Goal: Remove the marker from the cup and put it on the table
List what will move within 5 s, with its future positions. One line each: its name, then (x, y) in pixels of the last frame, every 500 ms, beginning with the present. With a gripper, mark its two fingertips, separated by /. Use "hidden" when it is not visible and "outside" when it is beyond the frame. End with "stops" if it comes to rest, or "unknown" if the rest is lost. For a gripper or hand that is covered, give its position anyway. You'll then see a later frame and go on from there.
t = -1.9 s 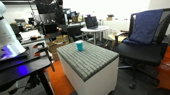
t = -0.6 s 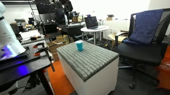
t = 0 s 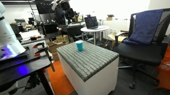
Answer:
gripper: (75, 22)/(71, 23) (75, 25)/(71, 26) (75, 28)/(71, 28) (76, 31)/(72, 31) (77, 35)/(73, 34) (78, 36)/(74, 35) (79, 37)/(75, 36) (80, 38)/(76, 37) (80, 40)/(77, 39) (80, 41)/(78, 40) (80, 41)/(78, 40)

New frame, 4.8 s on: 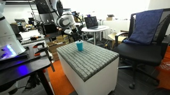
blue-capped marker: (80, 45) (80, 45) (80, 45) (80, 45) (80, 45) (80, 45) (80, 45) (80, 44) (79, 42) (79, 39) (79, 37)
gripper: (80, 41)/(78, 40) (81, 42)/(79, 41) (82, 42)/(80, 42) (82, 43)/(80, 42) (82, 43)/(81, 43) (82, 43)/(81, 43) (82, 43)/(81, 43) (81, 42)/(80, 41) (80, 40)/(79, 39) (80, 37)/(79, 37) (81, 33)/(80, 33)

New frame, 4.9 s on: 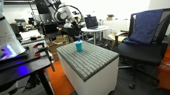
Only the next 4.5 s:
blue-capped marker: (79, 37) (80, 34) (78, 33) (77, 33) (76, 34) (75, 36) (74, 37) (73, 37) (76, 42) (78, 45)
gripper: (81, 34)/(80, 34) (81, 31)/(80, 31) (80, 30)/(78, 30) (78, 30)/(77, 30) (77, 32)/(76, 32) (76, 34)/(75, 34) (75, 35)/(74, 35) (75, 34)/(73, 34) (75, 34)/(73, 34) (77, 34)/(71, 33)

